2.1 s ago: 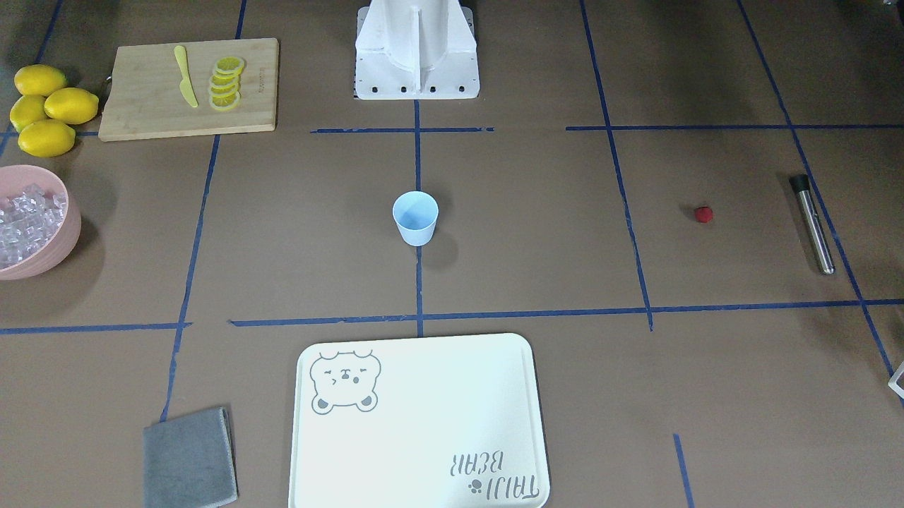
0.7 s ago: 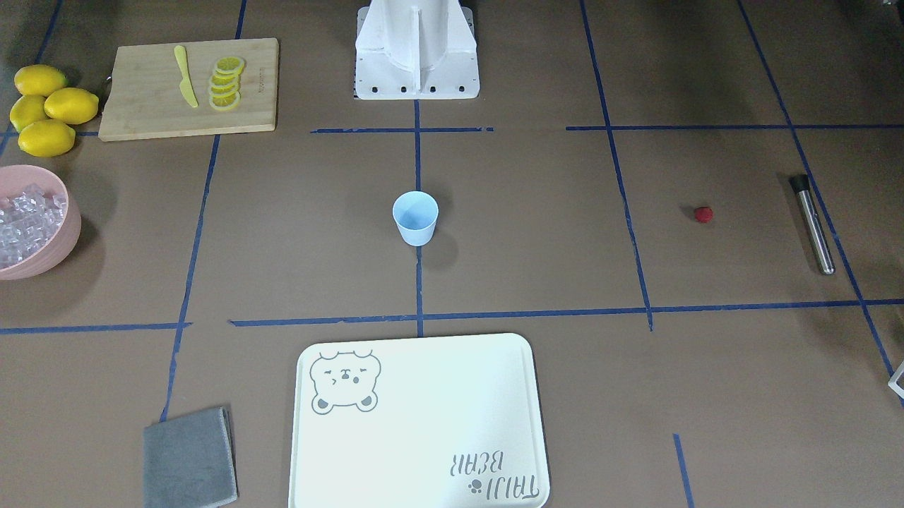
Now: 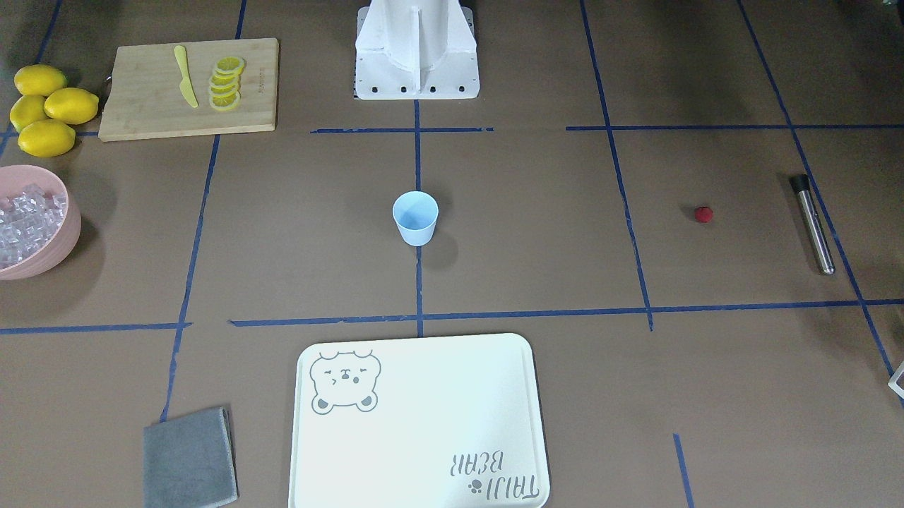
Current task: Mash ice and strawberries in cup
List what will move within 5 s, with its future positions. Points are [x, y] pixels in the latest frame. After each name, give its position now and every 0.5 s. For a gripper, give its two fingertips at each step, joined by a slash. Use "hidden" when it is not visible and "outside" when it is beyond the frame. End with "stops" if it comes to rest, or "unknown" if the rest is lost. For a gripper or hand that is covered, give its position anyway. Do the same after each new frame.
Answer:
clear ice cube: [40, 209] [40, 209] [40, 209] [40, 209] [40, 209] [40, 209] [40, 209] [40, 209] [40, 209] [97, 198] [188, 182]
robot's right gripper: outside outside [1, 175]/outside [47, 197]/outside [53, 201]/[13, 184] [46, 205]/[7, 188] [48, 210]/[11, 193] [45, 211]/[17, 197] [42, 210]/[28, 203] [45, 198]/[30, 192] [134, 177]/[119, 175]

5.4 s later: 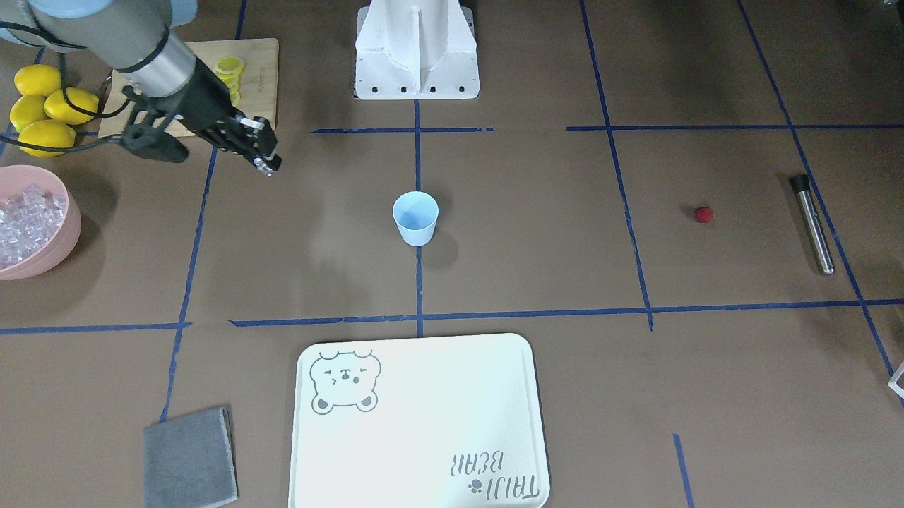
clear ice cube: [267, 168] [353, 190] [412, 208] [413, 217] [415, 226] stops
robot's right gripper: [275, 167]/[261, 165] [386, 198]/[372, 194] [422, 205]/[408, 200] [425, 204]/[410, 198] [418, 205]/[379, 190] [261, 202]/[219, 189] [88, 182]/[35, 183] [22, 184]/outside [14, 191]/outside [30, 198]/outside [22, 205]/outside

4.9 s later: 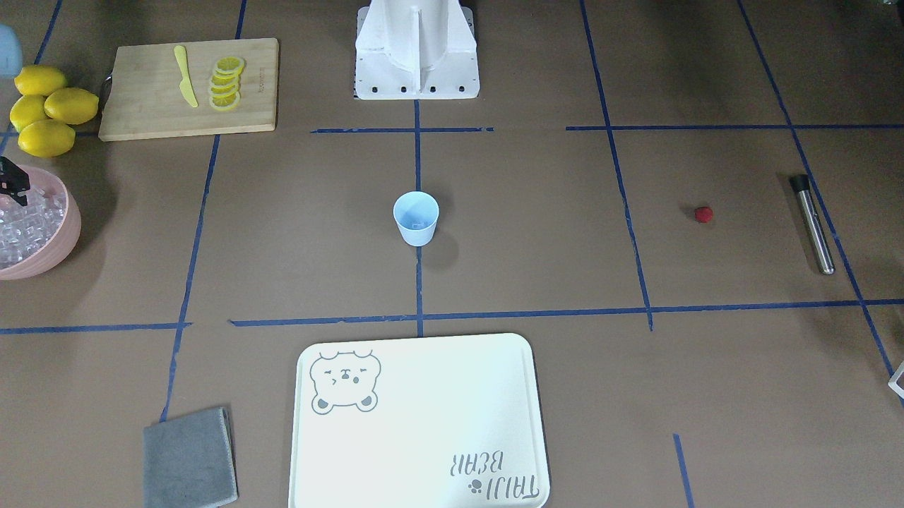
clear ice cube: [4, 216] [4, 216] [4, 211] [3, 197] [127, 189] [260, 181] [361, 184] [404, 202] [409, 215] [414, 227] [414, 227]
robot's right gripper: [24, 204]/outside [20, 208]/outside [9, 213]/outside [11, 197]/outside [89, 180]/[75, 183] [269, 166]/[257, 167] [384, 186]/[372, 185] [416, 199]/[405, 197] [424, 201]/[403, 198] [422, 199]/[375, 193] [303, 187]/[252, 190]

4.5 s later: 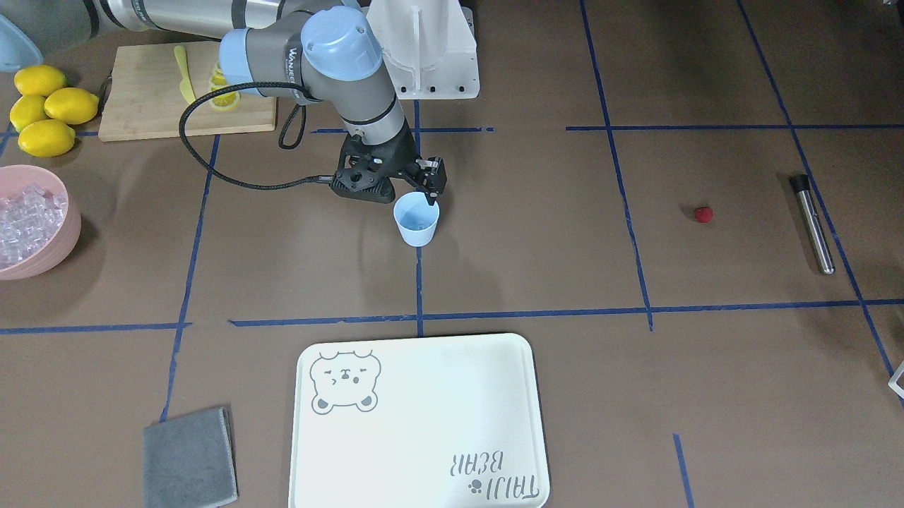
robot's right gripper: [426, 199]/[380, 193] [315, 188]/[264, 191] [141, 180]/[84, 191] [42, 187]/outside [34, 198]/outside [34, 220]/outside [33, 224]/outside [33, 227]/outside [32, 228]/outside [33, 228]/outside [22, 231]/[8, 233]

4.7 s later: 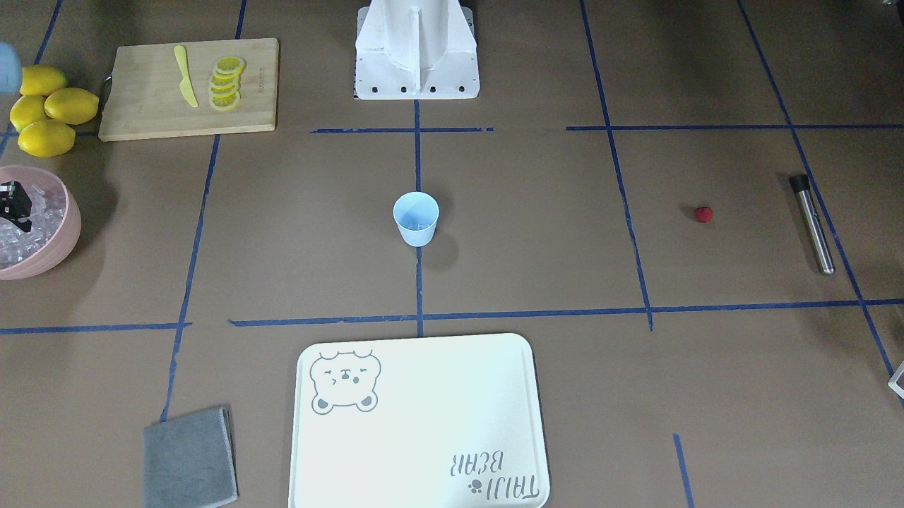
clear ice cube: [20, 229] [37, 216] [54, 204] [151, 186] [282, 174] [329, 184] [377, 194] [410, 204] [413, 216] stops
robot's left gripper: outside outside outside outside outside outside outside outside outside outside/[893, 108] [879, 142]/[828, 130]
robot's right gripper: [31, 228]/outside [23, 230]/[9, 232] [41, 204]/[25, 206] [173, 183]/[160, 184] [333, 172]/[321, 171] [406, 190]/[394, 188] [413, 192]/[402, 190] [428, 198]/[404, 193] [429, 195]/[384, 185] [305, 176]/[257, 169] [149, 154]/[96, 153]

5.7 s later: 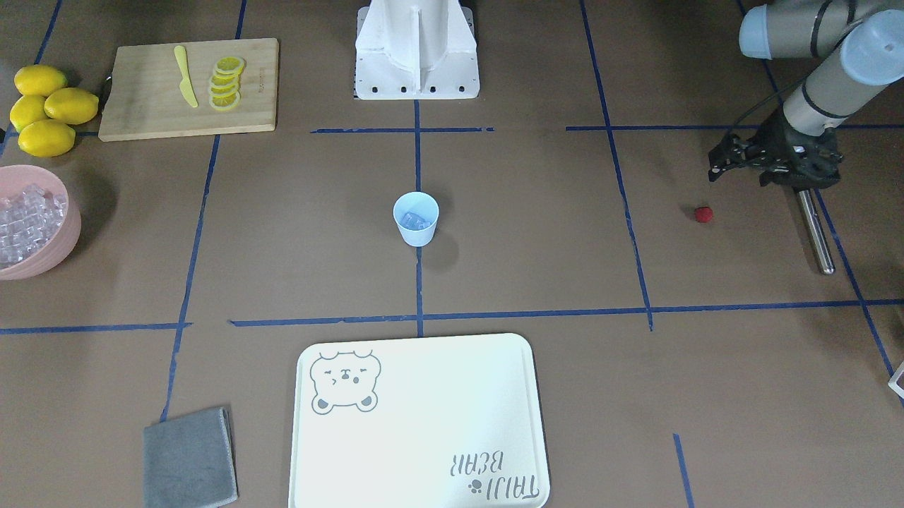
red strawberry: [703, 214] [703, 214] [703, 214] [703, 214] [703, 214] [686, 208] [604, 194] [501, 185] [419, 185] [419, 201] [418, 216]
robot's left gripper: [758, 184]/[711, 179] [725, 214]/[681, 212] [721, 216]/[678, 215] [722, 215]/[679, 214] [714, 217]/[684, 216] [697, 215]/[683, 214] [595, 197]/[581, 196] [461, 177]/[447, 176] [420, 186]/[405, 185] [418, 198]/[402, 197] [426, 200]/[397, 198]

